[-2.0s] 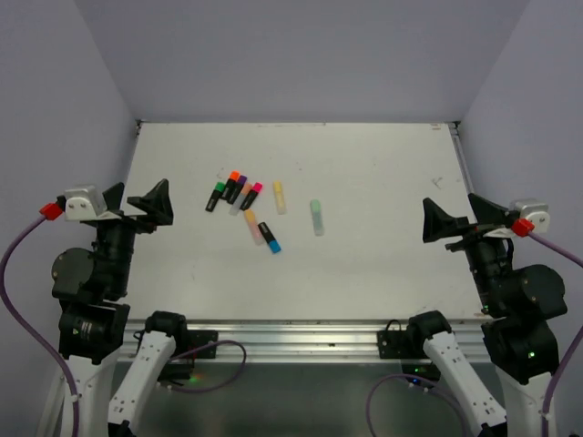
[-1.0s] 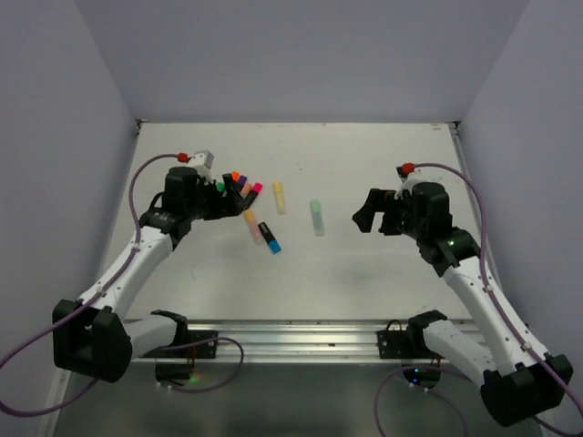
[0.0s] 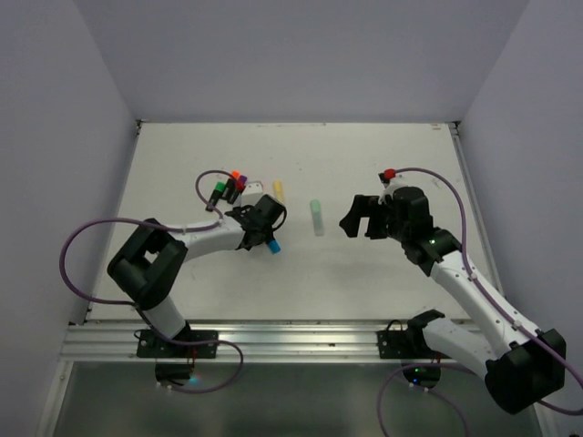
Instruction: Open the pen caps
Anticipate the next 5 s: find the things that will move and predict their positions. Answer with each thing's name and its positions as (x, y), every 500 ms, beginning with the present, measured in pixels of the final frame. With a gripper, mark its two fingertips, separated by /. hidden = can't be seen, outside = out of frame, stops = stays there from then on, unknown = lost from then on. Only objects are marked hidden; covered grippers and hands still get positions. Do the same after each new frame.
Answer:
pastel orange highlighter body: hidden hidden hidden (264, 207) (286, 213) (300, 218) (300, 218) (301, 223) (307, 225) (316, 225) (319, 223)
pastel orange cap: hidden hidden hidden (268, 195) (292, 202) (308, 207) (308, 207) hidden hidden hidden hidden
robot's left gripper: (246, 232)/(261, 230) (244, 236)/(256, 234) (245, 234)/(252, 233) (260, 212)/(267, 214) (288, 221)/(294, 226) (292, 221)/(298, 226) (294, 220)/(300, 225) (294, 226)/(300, 231) (299, 229)/(305, 233) (307, 229)/(312, 234) (312, 228)/(317, 232)
robot's right gripper: (341, 222)/(369, 221) (340, 223)/(369, 221) (341, 222)/(369, 221) (331, 211)/(356, 209) (305, 199)/(324, 202) (301, 198)/(315, 201) (304, 202)/(308, 204) (306, 207)/(310, 208) (312, 210)/(316, 211) (322, 209)/(326, 211) (326, 209)/(330, 210)

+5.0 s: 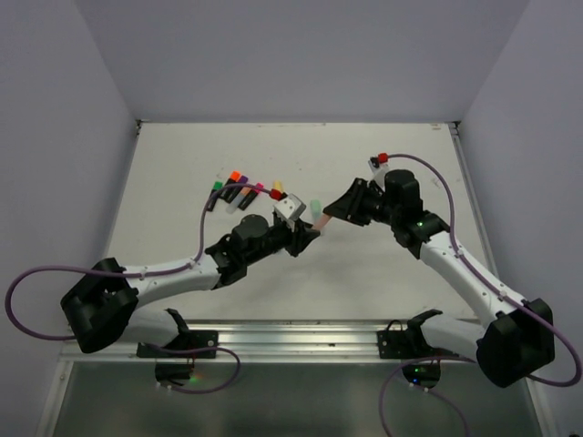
pastel orange highlighter body: (320, 223) (318, 213) (313, 210) (306, 210) (305, 210) (305, 212) (292, 255) (299, 224) (309, 243) (315, 251) (321, 258)
robot's left gripper: (312, 227)/(317, 232) (300, 220)/(315, 233) (280, 204)/(301, 223) (301, 212)/(310, 230) (307, 211)/(312, 221) (309, 217)/(311, 221) (294, 262)/(295, 265) (300, 233)/(303, 234) (307, 249)/(311, 250) (315, 259)/(319, 260) (312, 256)/(330, 261)
robot's right gripper: (326, 208)/(330, 210) (326, 195)/(330, 196) (318, 196)/(321, 195) (311, 192)/(311, 190) (311, 198)/(310, 195) (309, 200)/(309, 197) (320, 192)/(320, 190) (325, 193)/(328, 192) (343, 243)/(348, 243) (337, 261)/(343, 261) (335, 258)/(346, 258)

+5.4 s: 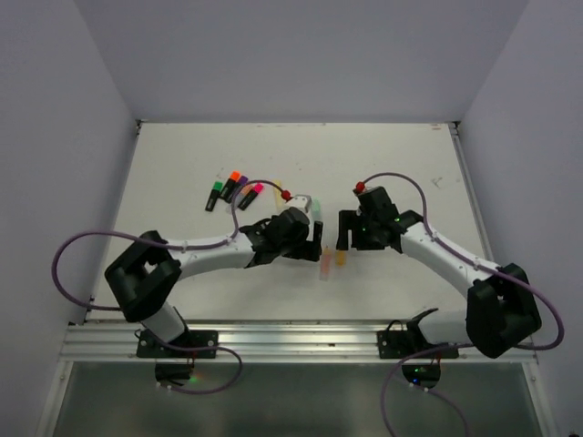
pastel green highlighter body: (317, 220) (317, 220) (317, 220) (317, 220) hidden hidden (309, 210) (309, 213) (309, 214) stops
robot's left gripper: (291, 245)/(320, 250) (297, 210)/(324, 210) (300, 219)/(320, 221) (302, 221)/(321, 223) (309, 223)/(317, 224) (302, 227)/(306, 228) (302, 217)/(307, 220) (302, 221)/(306, 223) (304, 221)/(308, 223) (305, 223)/(309, 226) (297, 217)/(314, 227)
robot's right gripper: (338, 246)/(361, 246) (341, 220)/(367, 219) (352, 232)/(379, 231) (350, 233)/(377, 233) (349, 234)/(376, 234) (343, 234)/(369, 234) (316, 205)/(338, 207) (309, 198)/(327, 203) (311, 199)/(324, 205) (315, 201)/(321, 204) (313, 207)/(319, 209)

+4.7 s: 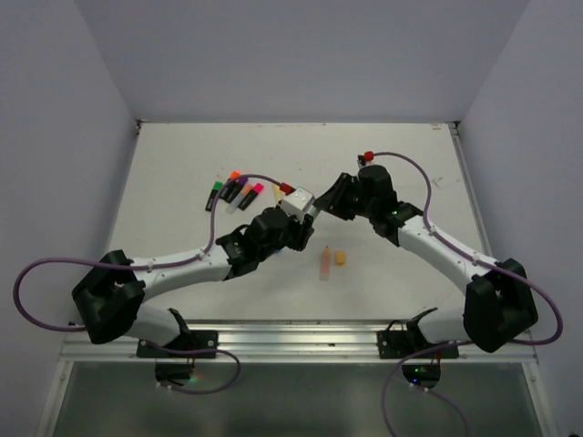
pastel green highlighter body: (311, 217) (310, 218) (308, 220) (308, 235) (305, 252) (313, 247) (316, 250) stops
pastel green cap: hidden hidden hidden hidden (351, 191) (359, 231) (354, 246) stops
robot's left gripper: (300, 221)/(313, 229) (298, 218)/(312, 227) (306, 226)/(308, 227) (310, 238)/(312, 239) (297, 258)/(300, 260) (311, 255)/(314, 255) (310, 254)/(320, 255) (293, 245)/(317, 248) (262, 229)/(290, 231) (260, 249)/(287, 251) (285, 236)/(311, 237)
robot's right gripper: (315, 203)/(321, 206) (312, 204)/(317, 206) (311, 203)/(317, 205) (320, 209)/(325, 211) (349, 179)/(355, 182) (356, 228)/(364, 229) (351, 246)/(359, 245) (348, 244)/(362, 243) (343, 228)/(371, 226) (346, 222)/(376, 220) (347, 218)/(376, 217)

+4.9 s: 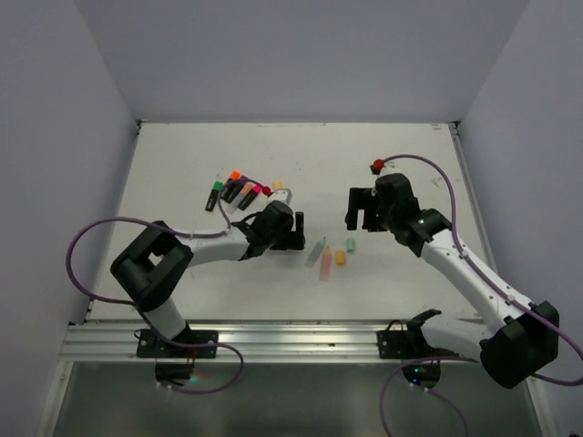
black highlighter body with blue tip: hidden hidden (279, 228) (279, 228) (284, 231) (290, 232) (290, 225) (294, 222) (296, 224) (297, 224) (300, 223)
blue cap: hidden hidden (293, 226) (293, 226) (297, 227) (301, 224) (301, 215) (303, 211) stops
robot's left gripper: (277, 239)/(303, 241) (286, 215)/(311, 224) (271, 221)/(288, 235) (271, 223)/(283, 234) (278, 231)/(285, 238) (283, 239)/(288, 244) (283, 228)/(289, 233) (289, 224)/(295, 229) (293, 225)/(298, 230) (295, 224)/(300, 229) (283, 219)/(298, 234)
robot's right gripper: (347, 218)/(376, 217) (349, 216)/(378, 215) (349, 219)/(378, 218) (348, 218)/(377, 217) (345, 219)/(373, 218) (337, 219)/(364, 220) (321, 214)/(344, 217) (303, 209)/(320, 212) (303, 209)/(309, 210) stops

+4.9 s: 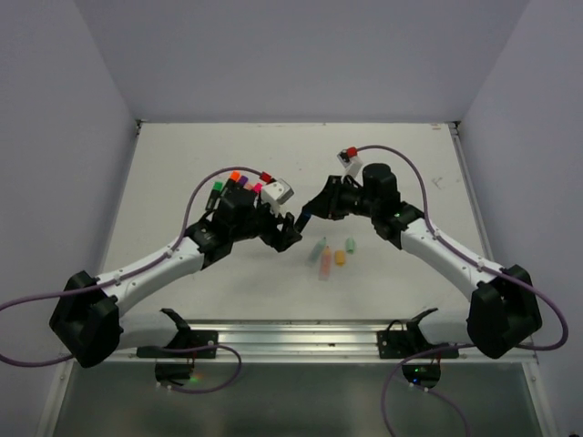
black highlighter body with blue tip: (301, 223) (298, 224) (296, 222) (295, 229) (292, 243) (287, 237) (290, 242) (291, 245) stops
blue cap: (307, 212) (304, 211) (303, 209) (305, 216) (330, 183) (343, 201) (340, 230) (337, 236) (334, 234) stops
robot's left gripper: (285, 220)/(301, 236) (291, 218)/(299, 230) (299, 226)/(300, 229) (298, 233)/(300, 236) (293, 253)/(294, 256) (284, 238)/(287, 239) (291, 248)/(294, 249) (291, 246)/(296, 247) (285, 241)/(299, 243) (270, 220)/(296, 223) (261, 197)/(291, 197)
robot's right gripper: (304, 208)/(307, 208) (299, 212)/(302, 210) (296, 209)/(299, 208) (299, 215)/(301, 214) (331, 172)/(333, 171) (337, 195)/(341, 195) (334, 234)/(338, 234) (332, 235)/(337, 235) (328, 232)/(341, 233) (330, 219)/(357, 220) (339, 203)/(368, 203)

